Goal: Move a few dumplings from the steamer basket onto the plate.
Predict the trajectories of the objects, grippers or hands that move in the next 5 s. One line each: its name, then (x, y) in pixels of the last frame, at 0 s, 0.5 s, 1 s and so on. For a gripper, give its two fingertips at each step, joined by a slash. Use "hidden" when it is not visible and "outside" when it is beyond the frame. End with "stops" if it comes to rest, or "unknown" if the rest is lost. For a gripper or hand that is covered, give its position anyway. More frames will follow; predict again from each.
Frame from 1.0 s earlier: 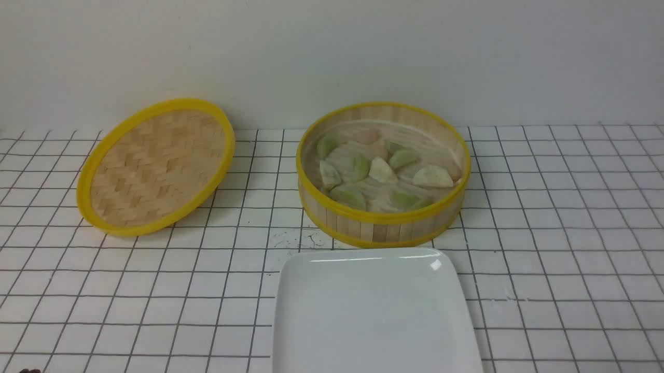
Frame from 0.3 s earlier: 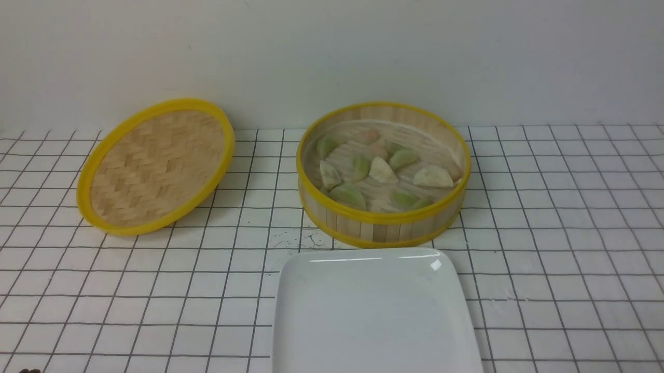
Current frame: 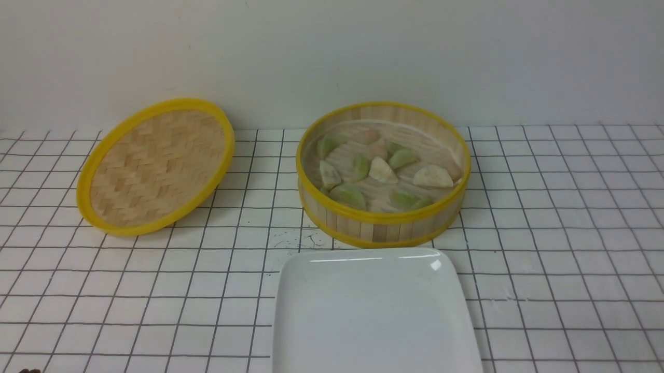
white dumpling: (433, 177) (433, 177) (433, 177) (433, 177) (433, 177) (430, 179) (416, 185) (402, 197) (376, 308) stops
green dumpling: (409, 200) (409, 200) (409, 200) (409, 200) (409, 200) (406, 200) (397, 200) (393, 201) hidden (393, 201) (393, 201)
robot's right gripper: outside outside (634, 186)/(635, 186) (464, 143)/(466, 142) (417, 162)/(445, 150) (421, 173)/(437, 165) (404, 177)/(410, 174) (389, 197)/(397, 194) (367, 277)/(395, 260) (410, 150)/(439, 134) (424, 176)/(446, 167)

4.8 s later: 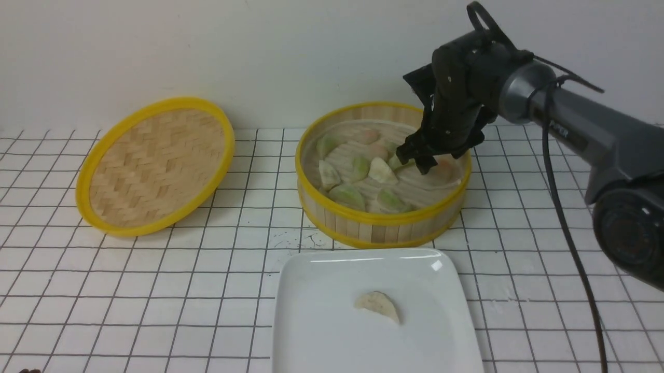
pink dumpling: (443, 168) hidden hidden (412, 287) stops
robot's right gripper: (425, 165)/(453, 153) (419, 158)/(431, 154) (398, 237)/(410, 232) (395, 276)/(422, 263) (506, 133)/(507, 133) outside outside outside outside outside outside

